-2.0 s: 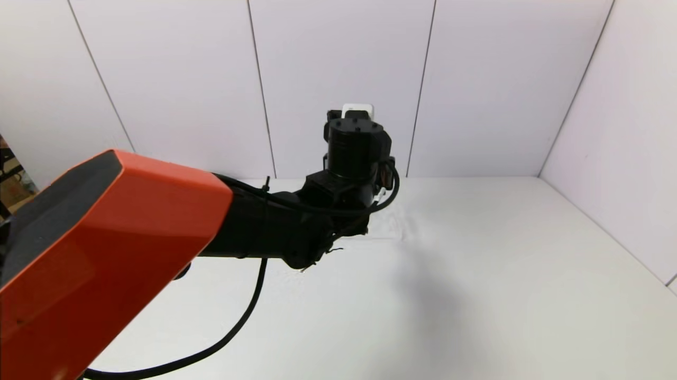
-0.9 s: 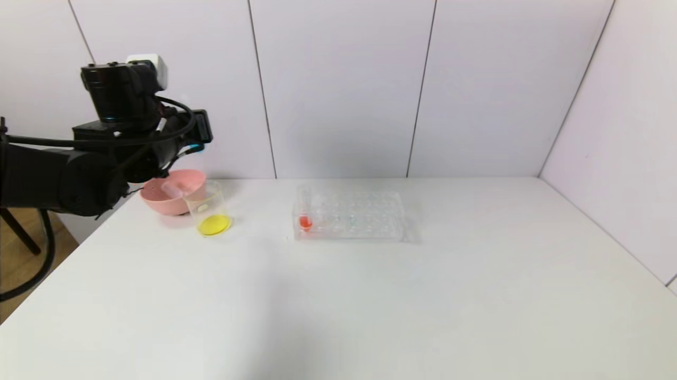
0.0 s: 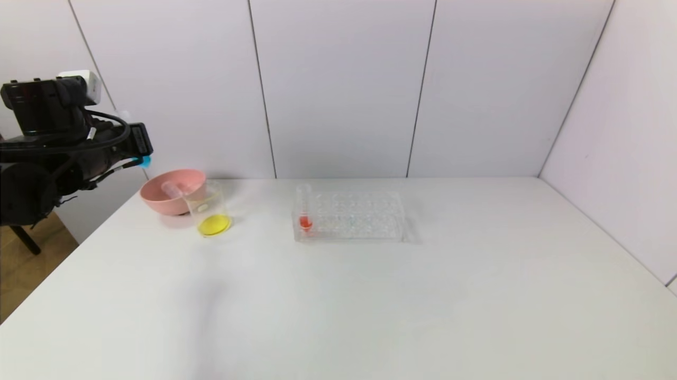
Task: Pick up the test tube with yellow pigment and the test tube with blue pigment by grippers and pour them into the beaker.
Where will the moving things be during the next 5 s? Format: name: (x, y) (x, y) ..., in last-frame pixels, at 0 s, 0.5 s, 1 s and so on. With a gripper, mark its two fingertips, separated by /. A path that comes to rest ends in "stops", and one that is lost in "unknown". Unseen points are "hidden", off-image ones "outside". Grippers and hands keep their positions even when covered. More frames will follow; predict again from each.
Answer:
test tube with blue pigment: (135, 140) (138, 144) (142, 147) (147, 151) (152, 158) (146, 178) (150, 179) (155, 179) (161, 175) (165, 177) (166, 178)
robot's left gripper: (119, 128)/(132, 126) (124, 134)/(136, 132) (134, 134)/(143, 136) (152, 136)/(158, 142) (156, 146)/(159, 155) (151, 170)/(152, 179) (156, 170)/(157, 179) (158, 166)/(159, 176) (167, 166)/(167, 175) stops

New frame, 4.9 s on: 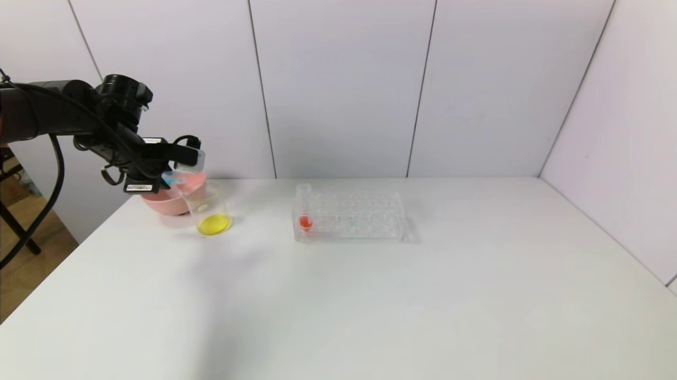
test tube with blue pigment: (166, 178) (168, 177) (170, 176) (171, 176) (171, 175) (171, 175) (172, 173) (174, 169) (174, 161) (175, 152) (166, 142)
robot's left gripper: (167, 169)/(166, 179) (168, 168)/(166, 178) (168, 166)/(166, 175) (167, 165)/(165, 175) (168, 165)/(166, 175) (166, 164)/(164, 174) (165, 161)/(163, 171) (167, 160)/(164, 169) (170, 156)/(169, 166) (180, 146)/(187, 152) (163, 121)/(173, 121)

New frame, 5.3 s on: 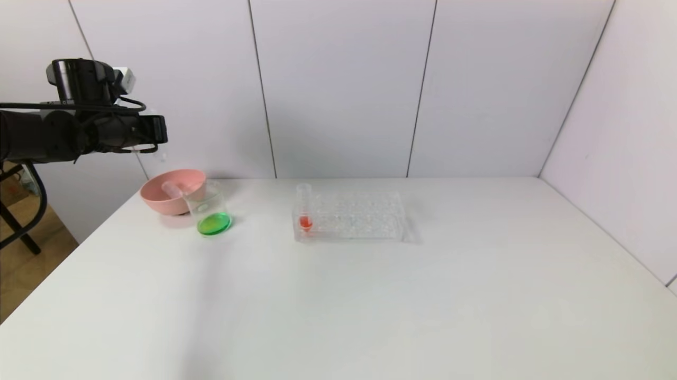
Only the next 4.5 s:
test tube with blue pigment: (157, 136) (155, 160) (167, 180) (162, 187) stops
robot's left gripper: (147, 124)/(158, 123) (149, 138)/(159, 138) (139, 144)/(171, 142) (128, 137)/(174, 134) (99, 101)/(155, 99) outside/(6, 71) outside outside outside outside

